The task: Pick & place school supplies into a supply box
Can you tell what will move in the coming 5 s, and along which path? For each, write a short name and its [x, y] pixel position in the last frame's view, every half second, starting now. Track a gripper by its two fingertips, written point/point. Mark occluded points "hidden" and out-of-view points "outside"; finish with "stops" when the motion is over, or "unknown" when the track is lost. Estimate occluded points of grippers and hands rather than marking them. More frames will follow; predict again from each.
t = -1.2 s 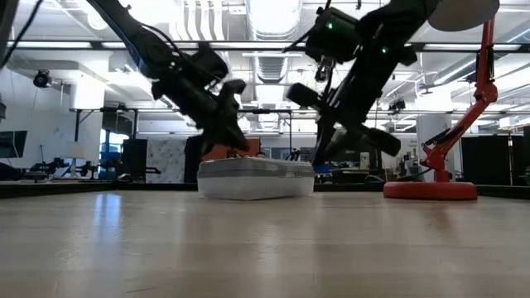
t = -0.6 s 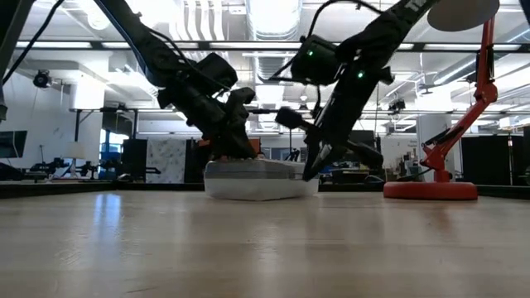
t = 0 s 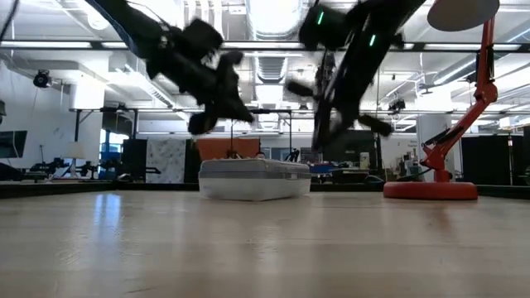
robot's left gripper: [253, 125]/[253, 125] [224, 19]/[224, 19] outside [170, 2]/[170, 2] [135, 31]/[135, 31] [139, 62]/[139, 62] [141, 115]/[141, 115] [135, 152]/[135, 152] [128, 170]/[128, 170] [127, 174]/[127, 174] [127, 174]/[127, 174]
robot's right gripper: [314, 159]/[314, 159] [345, 31]/[345, 31] [399, 6]/[399, 6] [395, 28]/[395, 28] [405, 79]/[405, 79] [411, 101]/[411, 101] [412, 94]/[412, 94] [415, 75]/[415, 75] stops

